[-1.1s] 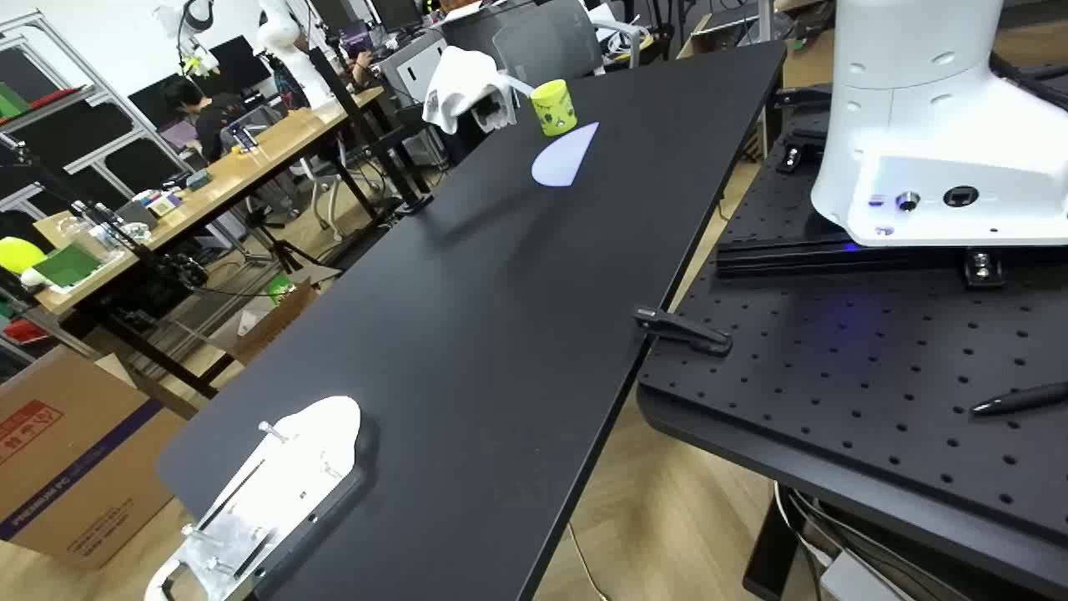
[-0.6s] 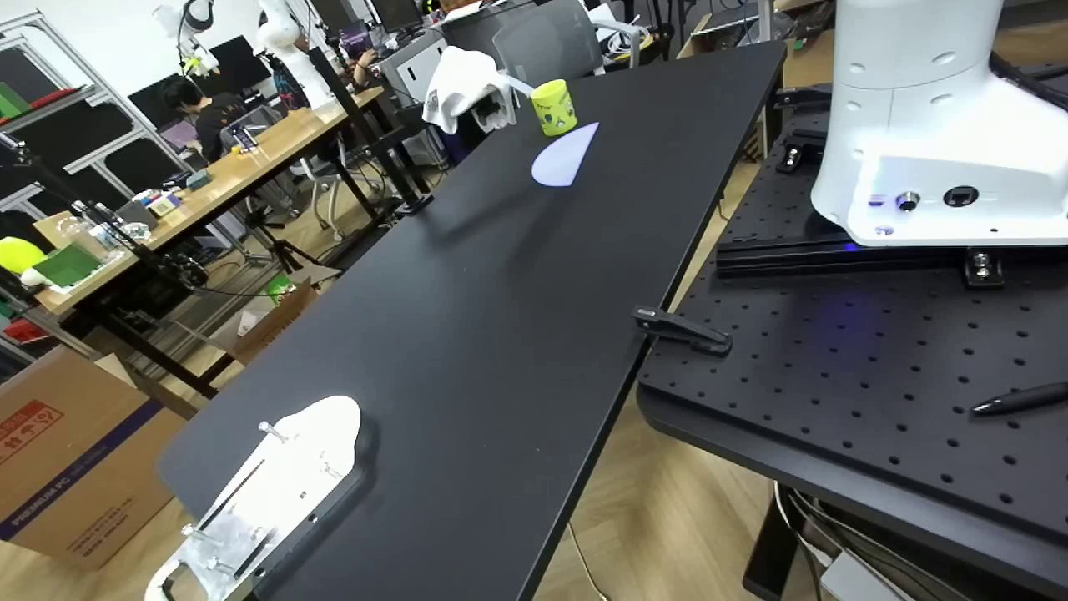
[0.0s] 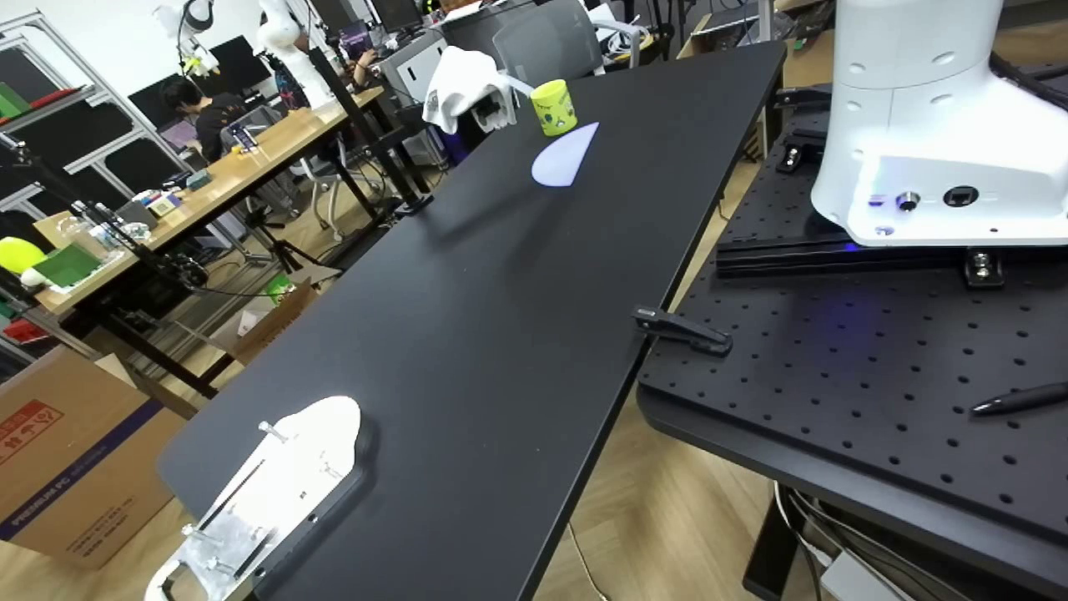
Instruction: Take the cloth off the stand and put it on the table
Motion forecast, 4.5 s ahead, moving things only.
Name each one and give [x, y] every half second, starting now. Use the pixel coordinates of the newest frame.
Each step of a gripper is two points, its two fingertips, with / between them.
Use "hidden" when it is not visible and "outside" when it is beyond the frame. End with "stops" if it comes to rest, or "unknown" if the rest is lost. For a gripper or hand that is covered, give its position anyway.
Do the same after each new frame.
white cloth: [467, 88] [467, 88] [467, 88] [467, 88] [467, 91] [467, 108] [474, 155] [492, 187] [500, 218] [506, 235]
robot gripper: outside outside outside [459, 67]/[476, 47] [456, 70]/[461, 64] [446, 79]/[451, 76] [450, 112]/[455, 108] [468, 148]/[473, 143] [482, 175]/[488, 164] [491, 185]/[497, 167]

